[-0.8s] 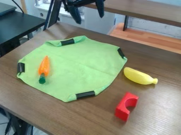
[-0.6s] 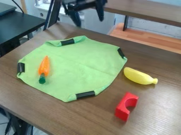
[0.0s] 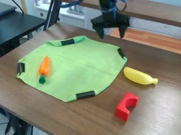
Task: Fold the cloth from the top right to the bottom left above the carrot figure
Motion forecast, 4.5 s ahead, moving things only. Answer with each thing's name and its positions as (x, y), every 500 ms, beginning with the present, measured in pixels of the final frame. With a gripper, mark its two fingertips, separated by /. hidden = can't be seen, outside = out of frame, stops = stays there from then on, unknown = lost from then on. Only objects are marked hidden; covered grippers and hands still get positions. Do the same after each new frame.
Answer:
green cloth with black tape: (72, 67) (72, 67) (72, 67) (72, 67) (72, 67) (72, 67) (70, 66) (65, 64) (56, 62) (49, 61)
black robot gripper: (102, 39)/(122, 38) (112, 40)/(131, 40) (111, 49)/(129, 49) (113, 53)/(130, 54) (117, 57)/(130, 57) (113, 52)/(120, 51) (106, 40)/(111, 39) (85, 34)/(89, 33) (54, 32)/(58, 30) (29, 30)/(33, 28)

